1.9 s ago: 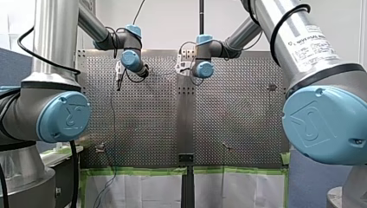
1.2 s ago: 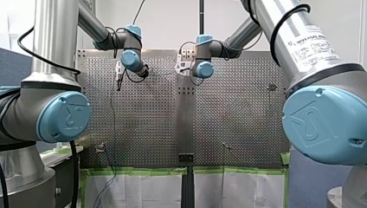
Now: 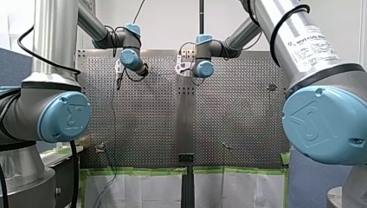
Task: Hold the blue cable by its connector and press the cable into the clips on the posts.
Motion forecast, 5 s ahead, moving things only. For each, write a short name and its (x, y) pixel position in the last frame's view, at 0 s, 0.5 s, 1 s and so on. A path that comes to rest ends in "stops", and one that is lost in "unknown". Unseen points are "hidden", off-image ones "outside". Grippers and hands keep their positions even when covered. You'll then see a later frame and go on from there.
blue cable with connector: (114, 110) (114, 110) (114, 109) (113, 109) (113, 110) (112, 109) (113, 108) (120, 107) (132, 108) (138, 108) (143, 110)
robot's left gripper: (145, 72) (144, 76) (144, 81) (146, 77) (145, 76) (148, 91) (157, 102) (161, 115) (172, 121) (187, 127) (190, 140)
robot's right gripper: (188, 72) (188, 72) (188, 72) (183, 75) (180, 81) (186, 93) (193, 112) (206, 127) (219, 132) (223, 147) (234, 162)

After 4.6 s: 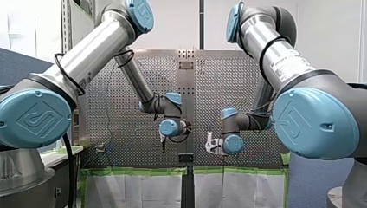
blue cable with connector: (139, 109) (143, 110) (147, 111) (149, 112) (150, 113) (152, 114) (153, 114) stops
robot's left gripper: (189, 128) (191, 142) (198, 154) (202, 166) (207, 166) (213, 160) (216, 156) (218, 151) (216, 152) (214, 148) (214, 144)
robot's right gripper: (224, 150) (236, 163) (245, 160) (251, 157) (258, 153) (259, 150) (263, 147) (264, 145) (264, 145) (264, 143) (262, 139)

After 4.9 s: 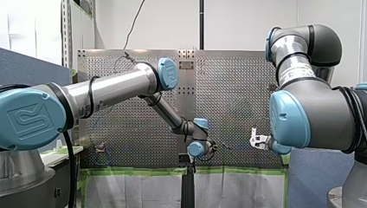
robot's left gripper: (214, 146) (212, 141) (210, 143) (211, 146) (221, 158) (226, 149) (229, 148) (230, 149) (229, 150) (234, 146) (231, 132)

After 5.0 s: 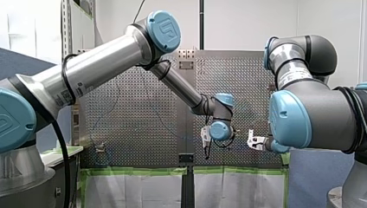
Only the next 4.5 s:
robot's left gripper: (231, 132) (213, 125) (208, 119) (203, 113) (195, 108) (189, 102) (188, 96) stops
robot's right gripper: (257, 143) (255, 143) (255, 143) (255, 143) (253, 138) (250, 130) (248, 123) stops

